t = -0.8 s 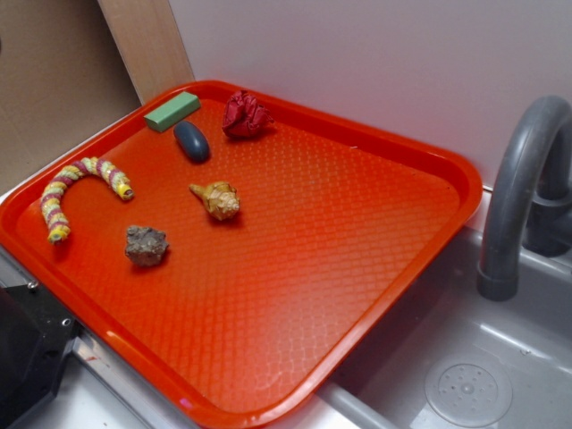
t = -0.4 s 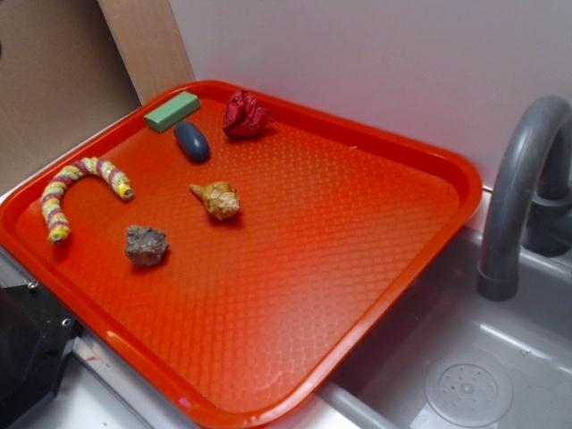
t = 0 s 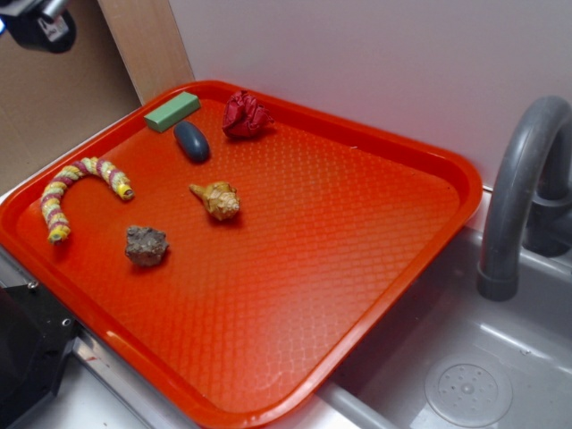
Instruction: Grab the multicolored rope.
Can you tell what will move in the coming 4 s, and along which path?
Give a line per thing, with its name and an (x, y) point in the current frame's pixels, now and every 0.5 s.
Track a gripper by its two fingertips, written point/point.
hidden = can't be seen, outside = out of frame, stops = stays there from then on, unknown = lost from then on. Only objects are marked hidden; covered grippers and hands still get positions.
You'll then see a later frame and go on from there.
multicolored twisted rope: (71, 176) (71, 176) (71, 176) (73, 176) (78, 175) (83, 174) (125, 154) (177, 95) (188, 56)
robot's right gripper: (10, 27)/(61, 34) (58, 60)/(128, 51) (100, 115)/(161, 108) (92, 167)/(151, 163) (127, 179)/(173, 173) (134, 176)/(158, 175) (119, 123)/(142, 128) (126, 23)/(151, 29) outside

